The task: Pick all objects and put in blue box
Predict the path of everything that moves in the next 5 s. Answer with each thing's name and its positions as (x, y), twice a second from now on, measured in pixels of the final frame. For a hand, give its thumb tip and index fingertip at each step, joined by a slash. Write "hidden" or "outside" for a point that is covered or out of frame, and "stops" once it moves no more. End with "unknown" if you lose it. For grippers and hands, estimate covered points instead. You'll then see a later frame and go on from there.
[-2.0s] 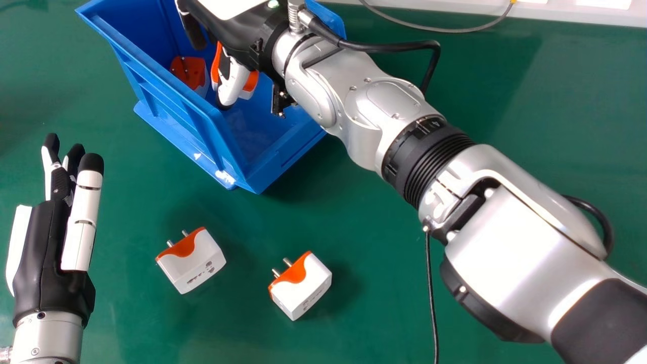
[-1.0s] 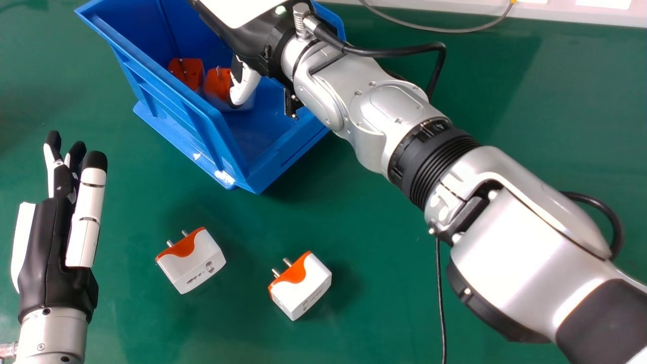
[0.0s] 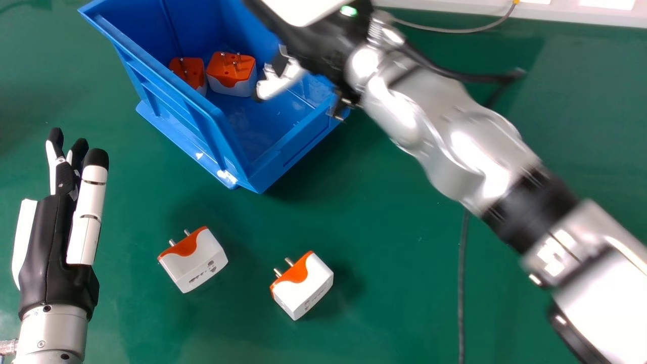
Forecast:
right robot hand: (258, 96)/(217, 0) (348, 157)/(318, 0) (369, 215)/(328, 55) (374, 274)/(315, 123) (378, 332)/(302, 192) (358, 332)/(270, 205) (353, 339)/(253, 228) (359, 340)/(252, 248) (356, 341)/(254, 255) (352, 341)/(256, 262) (350, 341)/(258, 269)

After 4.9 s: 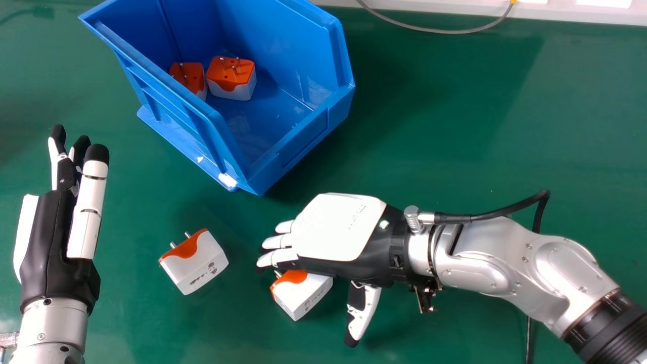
white and orange plug adapter: (301, 286) (301, 286) (301, 286) (306, 286) (310, 284) (311, 264) (312, 234) (311, 203) (285, 123) (256, 53) (231, 111)
left robot hand: (97, 149)/(58, 128) (98, 146)/(58, 126) (98, 144)/(59, 123) (99, 143)/(59, 121) (100, 142)/(59, 122) (101, 141)/(61, 121) stops
right robot hand: (350, 342)/(258, 268) (350, 339)/(257, 273) (347, 330)/(263, 281) (340, 309)/(280, 275) (337, 298)/(291, 265) (332, 283)/(294, 243) (323, 260)/(298, 210) (315, 236)/(299, 178) (289, 157)/(274, 92) (259, 88)/(245, 15) (213, 78)/(189, 17)

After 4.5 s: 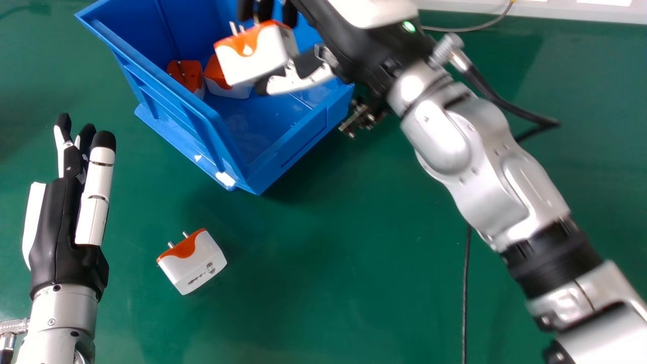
white and orange plug adapter: (256, 53) (231, 111) (258, 108) stops
left robot hand: (105, 135)/(64, 117) (105, 139)/(65, 119) (107, 143)/(65, 122) (111, 142)/(67, 122) (110, 143)/(67, 123) (111, 148)/(69, 128) (110, 155)/(68, 135) (104, 160)/(63, 141) (90, 162)/(47, 143) (75, 159)/(30, 143) (78, 159)/(35, 143)
right robot hand: (259, 88)/(245, 15) (213, 78)/(189, 17) (207, 88)/(184, 40) (209, 79)/(190, 26) (250, 119)/(240, 21) (307, 210)/(319, 80) (357, 234)/(356, 132) (378, 230)/(347, 161) (342, 281)/(302, 208) (272, 332)/(224, 237) (254, 359)/(149, 243)

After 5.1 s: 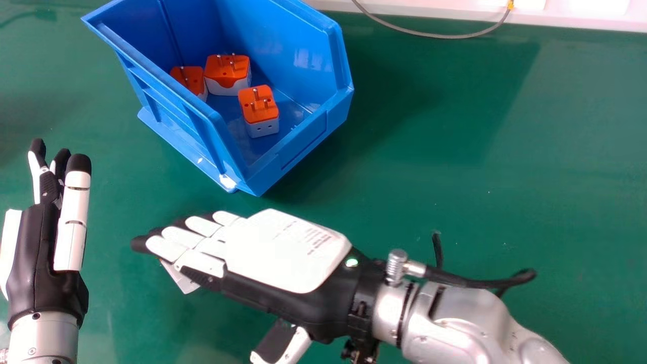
white and orange plug adapter: (192, 261) (192, 261) (192, 261) (192, 261) (192, 261) (192, 261) (192, 261) (197, 267) (219, 276) stops
left robot hand: (80, 159)/(37, 143) (79, 158)/(38, 143) (77, 158)/(38, 143) (77, 156)/(39, 141) (79, 152)/(40, 137) (83, 150)/(44, 135) (84, 149)/(44, 135) (81, 147)/(41, 131) stops
right robot hand: (253, 363)/(134, 244) (236, 350)/(125, 239) (220, 337)/(116, 234) (213, 323)/(116, 230) (233, 308)/(136, 236) (241, 309)/(149, 251) (240, 310)/(152, 261) (238, 310)/(160, 264) (235, 309)/(178, 276) (237, 306)/(189, 269) (229, 309)/(182, 267)

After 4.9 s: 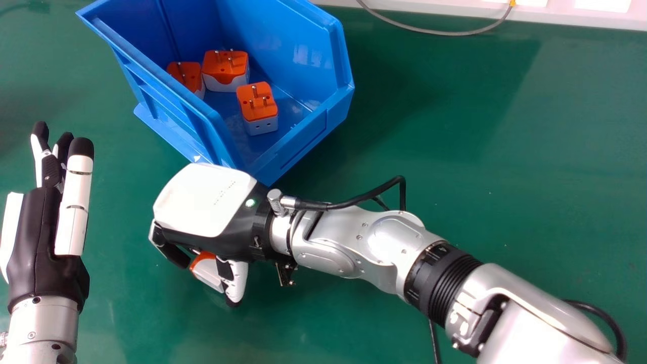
white and orange plug adapter: (258, 108) (258, 108) (258, 108) (258, 108) (258, 108) (258, 108) (258, 108) (258, 108) (264, 104) (269, 101) (268, 99)
white and orange plug adapter: (218, 269) (211, 286) (255, 260) (295, 195) (273, 114) (249, 77) (249, 64) (250, 51) (233, 84) (222, 110) (224, 112)
left robot hand: (82, 143)/(40, 126) (85, 143)/(43, 125) (82, 142)/(41, 125) (79, 142)/(39, 127) (78, 142)/(38, 129) (81, 143)/(41, 129) (86, 145)/(46, 128) (92, 146)/(51, 128) (97, 145)/(55, 126) (100, 145)/(58, 127) (102, 147)/(60, 129)
right robot hand: (231, 303)/(186, 264) (220, 332)/(168, 279) (259, 312)/(210, 247) (290, 246)/(252, 178) (265, 159)/(235, 93) (242, 118)/(214, 55) (245, 103)/(217, 43) (248, 88)/(220, 30) (253, 88)/(219, 10) (250, 94)/(226, 0) (240, 98)/(242, 0)

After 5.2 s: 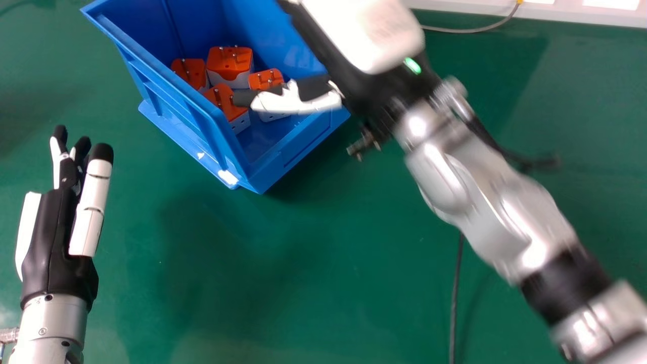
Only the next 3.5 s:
left robot hand: (103, 148)/(61, 129) (101, 151)/(58, 131) (101, 157)/(60, 138) (103, 168)/(63, 146) (107, 176)/(67, 151) (115, 183)/(72, 154) (125, 189)/(77, 152) (151, 191)/(77, 134)
right robot hand: (236, 99)/(248, 0) (360, 149)/(431, 16) (454, 131)/(481, 89) (498, 125)/(492, 95) (517, 125)/(496, 100) (518, 129)/(496, 104) (519, 131)/(495, 107) (518, 126)/(495, 103)

